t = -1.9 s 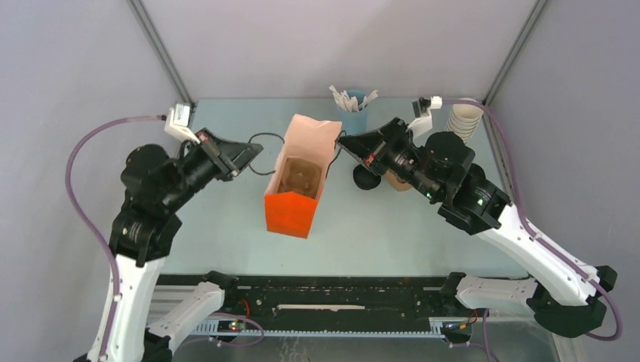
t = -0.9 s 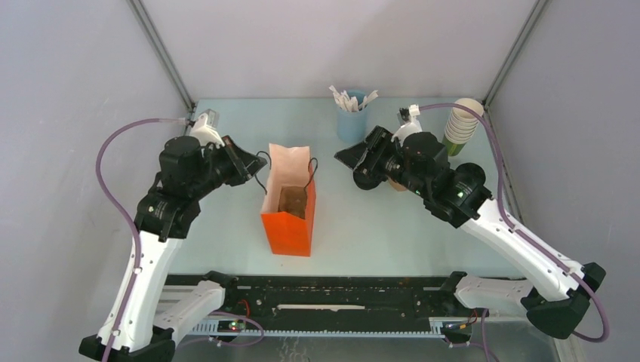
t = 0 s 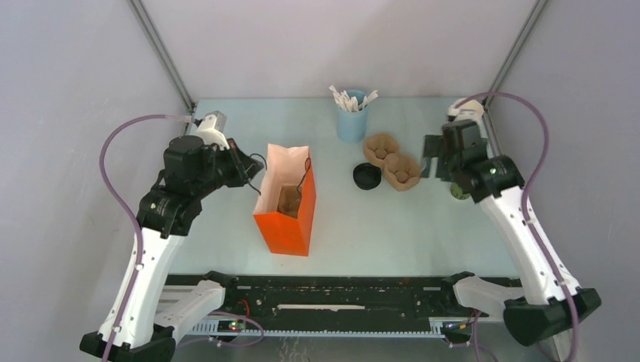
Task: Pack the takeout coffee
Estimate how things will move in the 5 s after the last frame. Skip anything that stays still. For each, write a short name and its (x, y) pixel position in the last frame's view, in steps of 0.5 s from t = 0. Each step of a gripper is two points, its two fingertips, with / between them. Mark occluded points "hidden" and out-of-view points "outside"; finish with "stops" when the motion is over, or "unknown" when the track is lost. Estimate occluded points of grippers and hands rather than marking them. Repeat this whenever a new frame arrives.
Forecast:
orange paper bag: (286, 200) (293, 198) (311, 192) (328, 213) (322, 217) stops
brown pulp cup carrier: (288, 210) (295, 208) (304, 196) (326, 222) (320, 225) stops
robot's left gripper: (261, 164)/(261, 164) (280, 154)/(280, 154) (306, 157)/(306, 157) (313, 172)/(313, 172) (317, 178)/(317, 178) (318, 182)/(318, 182) stops
robot's right gripper: (429, 168)/(462, 170) (454, 163)/(484, 175) (456, 161)/(485, 173) (456, 164)/(484, 175) (465, 169)/(492, 180) (463, 169)/(489, 182) (458, 166)/(485, 177) (456, 163)/(483, 175) (458, 168)/(484, 180) stops

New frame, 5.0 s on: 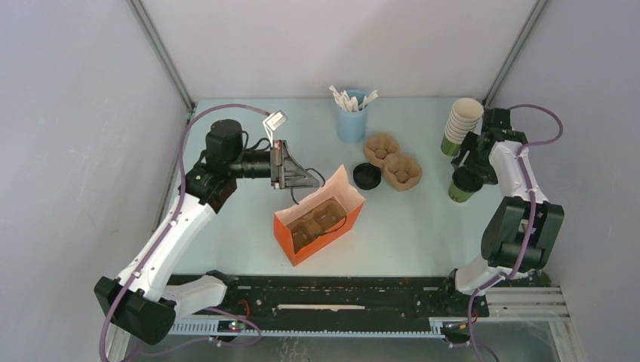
orange paper bag: (318, 216) (318, 216) (315, 214) (310, 210) (309, 209) (310, 209) (309, 200) (299, 208) (289, 207) (284, 205) (293, 206)
green coffee cup with black lid: (466, 183) (466, 183) (456, 182) (437, 179) (430, 177) (428, 175) (420, 173) (380, 180) (366, 182) (352, 189) (346, 198)
brown pulp cup carrier: (317, 225) (317, 225) hidden hidden hidden hidden (302, 204) (301, 208) hidden (286, 198) (293, 198)
robot's left gripper: (319, 184)/(319, 184) (319, 184)/(319, 184) (316, 183)/(317, 183) (239, 168)/(268, 160) (256, 213)/(280, 196) (272, 212)/(281, 205) (268, 191)/(268, 191) (256, 196)/(256, 196) (244, 175)/(244, 175) (238, 196)/(238, 196) (254, 208)/(254, 208)
robot's right gripper: (458, 170)/(483, 182) (459, 170)/(483, 182) (458, 170)/(480, 181) (433, 168)/(457, 174) (419, 170)/(443, 174) (421, 169)/(446, 173) (418, 168)/(443, 171) (383, 185)/(403, 175) (371, 189)/(389, 171) (358, 198)/(373, 175) (353, 210)/(364, 182)

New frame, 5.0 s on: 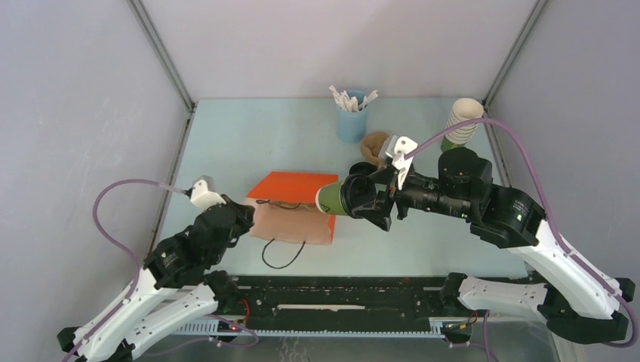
orange paper bag: (292, 206) (315, 211) (317, 211) (314, 209) (317, 195) (323, 201) stops
green coffee cup with black lid: (345, 197) (361, 225) (335, 249) hidden (340, 206) (330, 207) hidden hidden hidden hidden hidden
brown pulp cup carrier: (293, 198) hidden hidden hidden (315, 192) (320, 196) (321, 197) hidden hidden hidden hidden
robot's left gripper: (252, 207)/(252, 207) (274, 208)/(274, 208) (276, 208)/(276, 208) (273, 206)/(273, 206) (278, 196)/(278, 196) (287, 203)/(287, 203) (289, 207)/(289, 207) stops
robot's right gripper: (353, 209)/(365, 181) (371, 240)/(374, 206) (342, 265)/(339, 229) (326, 244)/(325, 214) (343, 222)/(339, 195) (338, 227)/(328, 201) (339, 222)/(332, 197) (336, 222)/(331, 197) (342, 221)/(338, 196) (344, 218)/(339, 193) (347, 219)/(341, 194)

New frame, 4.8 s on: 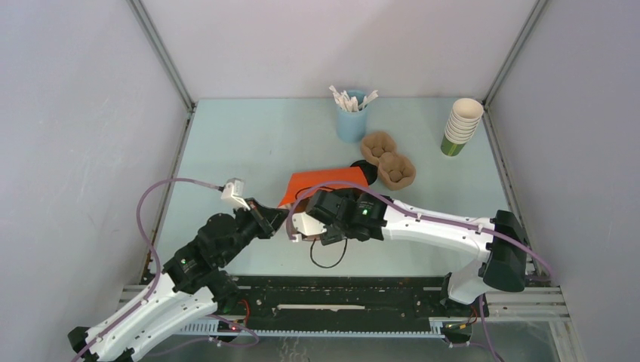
orange paper bag: (325, 203) (320, 202) (317, 203) (317, 202) (314, 199) (312, 197) (312, 195) (311, 193) (309, 193) stops
robot's left gripper: (288, 211)/(288, 211) (287, 211)/(287, 211) (274, 209)/(274, 209) (274, 203)/(274, 203) (274, 201)/(274, 201) (273, 211)/(273, 211) (276, 213)/(276, 213) stops
robot's right gripper: (347, 219)/(341, 195) (347, 217)/(341, 193) (336, 211)/(331, 187) (338, 213)/(335, 189) (328, 206)/(326, 183) (322, 206)/(316, 183) (321, 202)/(314, 180) (326, 199)/(318, 178) (322, 194)/(314, 173) stops

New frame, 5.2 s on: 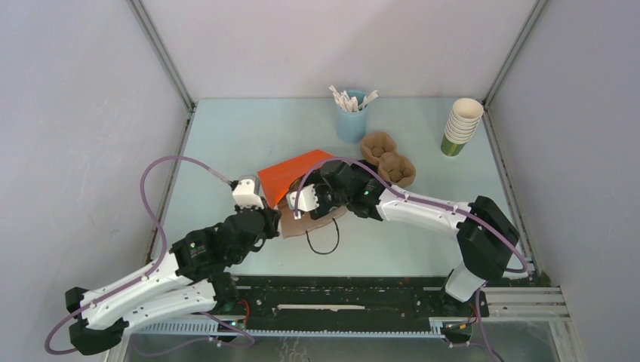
robot's right gripper: (319, 197)/(313, 175) (316, 198)/(311, 175) (315, 196)/(310, 174) (313, 193)/(308, 171) (315, 193)/(312, 171) (320, 203)/(316, 176) (323, 204)/(322, 176) (324, 209)/(326, 180) (320, 196)/(322, 183) (318, 198)/(319, 184) (320, 208)/(320, 193)

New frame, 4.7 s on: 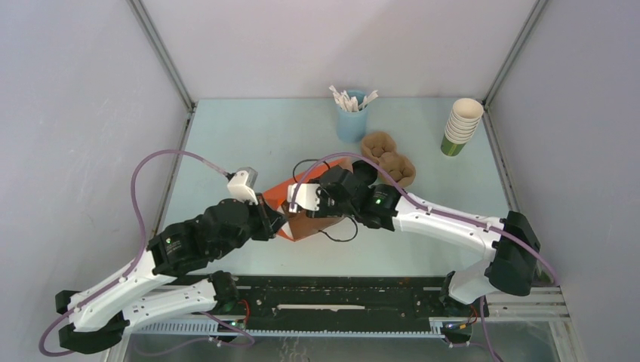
orange paper bag: (308, 198) (314, 205) (317, 209) (312, 208) (307, 206) stops
robot's left gripper: (287, 217)/(287, 217) (290, 222)/(290, 222) (292, 222)/(292, 222) (284, 214)/(284, 214) (268, 215)/(275, 213) (240, 206)/(260, 203) (222, 204)/(243, 200) (220, 205)/(241, 201) (221, 204)/(241, 201) (224, 203)/(244, 200) (228, 201)/(248, 198)
robot's right gripper: (321, 203)/(322, 189) (320, 208)/(321, 193) (333, 209)/(333, 195) (324, 204)/(323, 191) (318, 211)/(316, 199) (317, 211)/(316, 200) (312, 211)/(311, 201) (314, 206)/(312, 187) (316, 193)/(316, 167) (330, 127)/(356, 102) (363, 95)/(385, 95)

